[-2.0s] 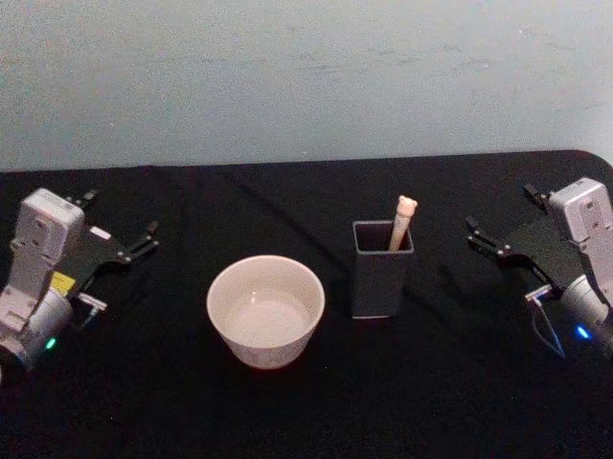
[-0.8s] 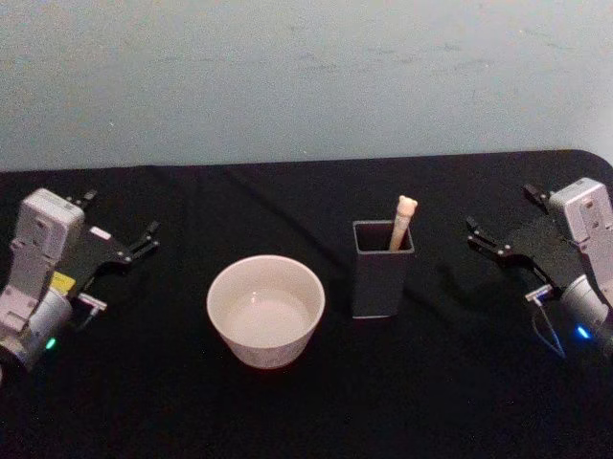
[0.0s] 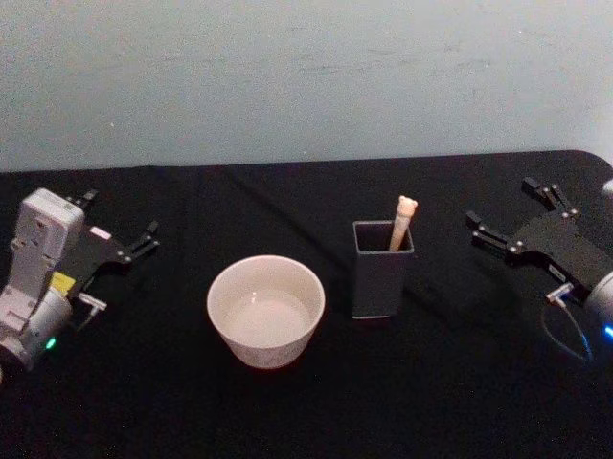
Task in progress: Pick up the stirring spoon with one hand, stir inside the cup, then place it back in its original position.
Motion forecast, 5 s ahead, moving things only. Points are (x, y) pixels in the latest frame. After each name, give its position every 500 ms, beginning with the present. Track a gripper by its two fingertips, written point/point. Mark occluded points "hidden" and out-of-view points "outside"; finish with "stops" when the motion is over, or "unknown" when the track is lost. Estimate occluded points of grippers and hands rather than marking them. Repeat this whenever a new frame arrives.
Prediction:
metal spoon with cream handle: (392, 251) (392, 251) (392, 251) (392, 251) (392, 251) (392, 251) (392, 251) (394, 250) (397, 244) (403, 215) (409, 186)
robot's right gripper: (473, 217)/(527, 185) (427, 238)/(473, 201) (398, 226)/(441, 195) (391, 220)/(433, 193) (388, 221)/(430, 195) (388, 221)/(430, 195) (395, 216)/(422, 199) (406, 211)/(415, 205) (406, 211)/(415, 206) (418, 190)/(427, 186) (435, 136)/(445, 133)

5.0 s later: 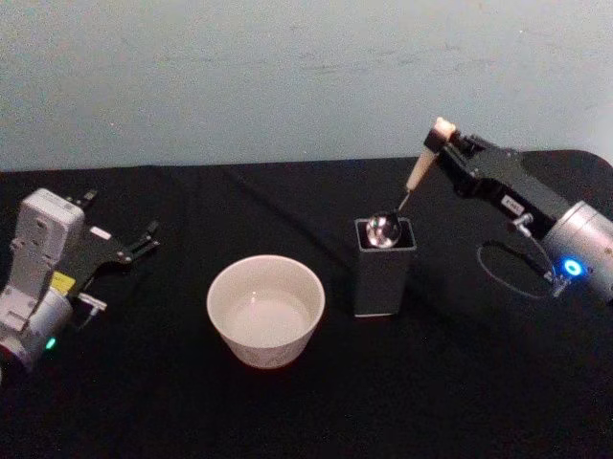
metal spoon with cream handle: (409, 186) (395, 148) (334, 183) (302, 219) (282, 250) (284, 254) (277, 255) (251, 264) (251, 271) (266, 280) (262, 285)
robot's right gripper: (435, 136)/(445, 133) (424, 97)/(434, 94) (354, 129)/(364, 123) (302, 179)/(311, 171) (284, 207)/(293, 197) (286, 209)/(294, 200) (282, 207)/(291, 198) (246, 221)/(254, 211) (249, 223)/(258, 214) (274, 227)/(283, 218) (259, 248)/(267, 238)

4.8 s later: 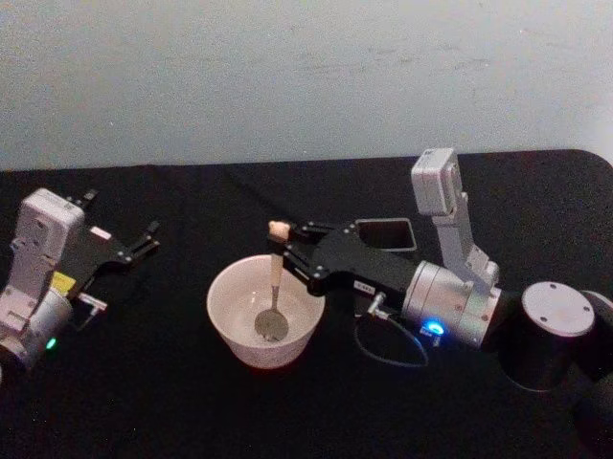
metal spoon with cream handle: (275, 285) (242, 286) (262, 257) (285, 278) (285, 271) (285, 264) (282, 272) (265, 284) (258, 266) (275, 267) (281, 260)
robot's right gripper: (274, 239)/(283, 230) (237, 241)/(246, 232) (258, 213)/(267, 204) (281, 234)/(290, 225) (245, 259)/(253, 248) (260, 211)/(269, 202) (290, 225)/(299, 216) (254, 245)/(262, 236) (251, 216)/(260, 207) (279, 221)/(288, 212) (278, 215)/(287, 207)

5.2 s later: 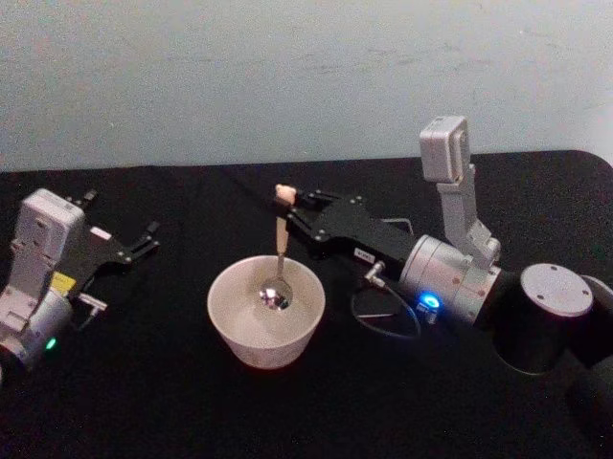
metal spoon with cream handle: (281, 251) (304, 203) (347, 167) (390, 171) (393, 196) (391, 224) (392, 242) (393, 248) stops
robot's right gripper: (280, 203)/(290, 195) (311, 153)/(321, 146) (364, 116)/(376, 110) (407, 121)/(419, 116) (408, 146)/(419, 140) (401, 180)/(412, 175) (403, 201)/(414, 196) (404, 206)/(415, 201) (404, 207)/(415, 203) (400, 207)/(418, 200) (388, 211)/(428, 196)

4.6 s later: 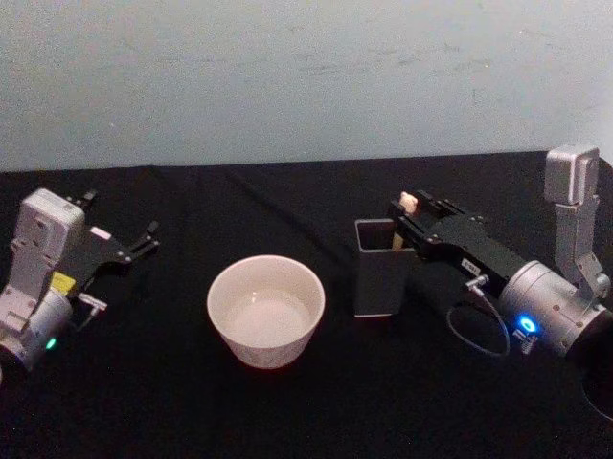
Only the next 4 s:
robot's right gripper: (397, 208)/(419, 199) (386, 212)/(430, 195) (396, 166)/(451, 146) (443, 172)/(507, 153) (442, 223)/(501, 209) stops

